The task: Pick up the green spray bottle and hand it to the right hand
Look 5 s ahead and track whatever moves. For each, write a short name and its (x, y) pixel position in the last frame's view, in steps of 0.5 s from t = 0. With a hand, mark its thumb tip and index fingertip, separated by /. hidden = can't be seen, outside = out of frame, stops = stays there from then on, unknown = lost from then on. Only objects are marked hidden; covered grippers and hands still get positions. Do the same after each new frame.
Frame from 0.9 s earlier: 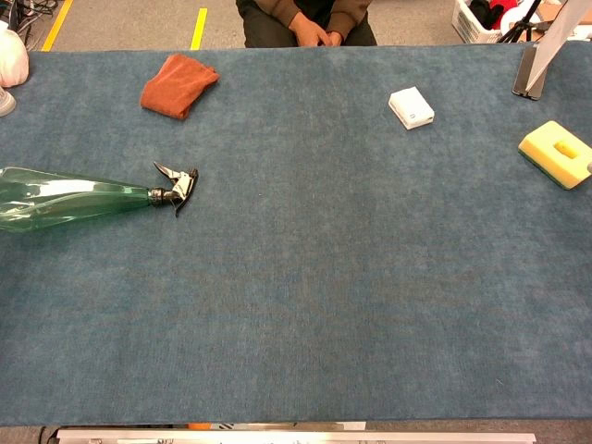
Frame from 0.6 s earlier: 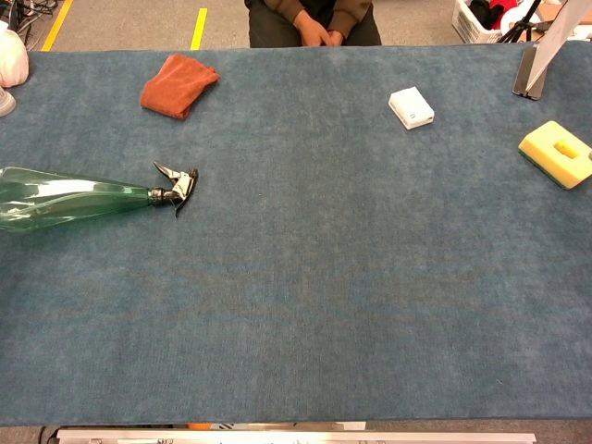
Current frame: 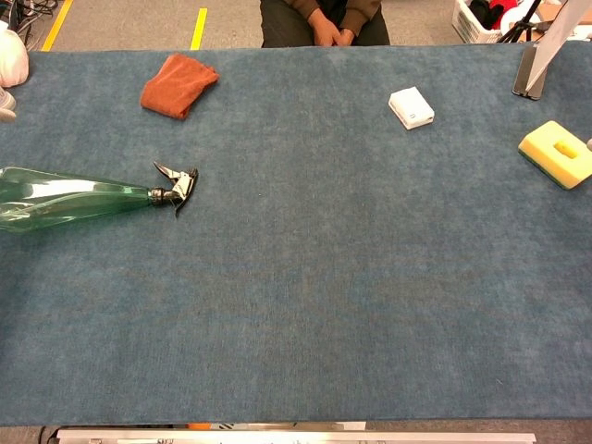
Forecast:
green spray bottle: (76, 197) (76, 197) (78, 197) (85, 183) (110, 142) (144, 116) (181, 129) (209, 137) (216, 135) (215, 130) (213, 125)
left robot hand: (0, 203)/(16, 116) (24, 225)/(43, 141) (42, 236)/(60, 164) (61, 225)/(70, 159) (96, 199)/(100, 132) (133, 193)/(140, 121) (169, 208)/(178, 136) (196, 213)/(204, 143) (207, 212)/(214, 143) (210, 206)/(216, 140) (211, 201)/(217, 137)
right robot hand: (587, 144)/(590, 51) (589, 145)/(590, 49) (590, 146)/(590, 46) (581, 142)/(590, 32) (523, 144)/(528, 14) (431, 143)/(429, 21) (349, 124)/(352, 32) (277, 115)/(292, 35) (231, 92)/(263, 14) (215, 63)/(256, 5) (214, 50)/(252, 3)

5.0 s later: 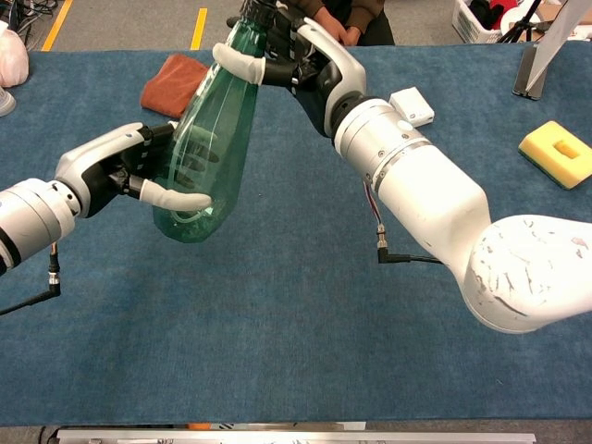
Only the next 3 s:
green spray bottle: (213, 125) (212, 123) (213, 122) (214, 119) (218, 115) (248, 115) (289, 118)
left robot hand: (211, 201)/(217, 137) (211, 200)/(218, 136) (212, 199)/(219, 135) (212, 195)/(218, 130) (209, 187)/(208, 111) (198, 173)/(192, 91) (184, 160)/(179, 77)
right robot hand: (214, 50)/(252, 3) (213, 44)/(248, 2) (214, 39)/(246, 1) (216, 38)/(247, 1) (223, 35)/(252, 0) (248, 27)/(249, 3) (280, 16)/(241, 6)

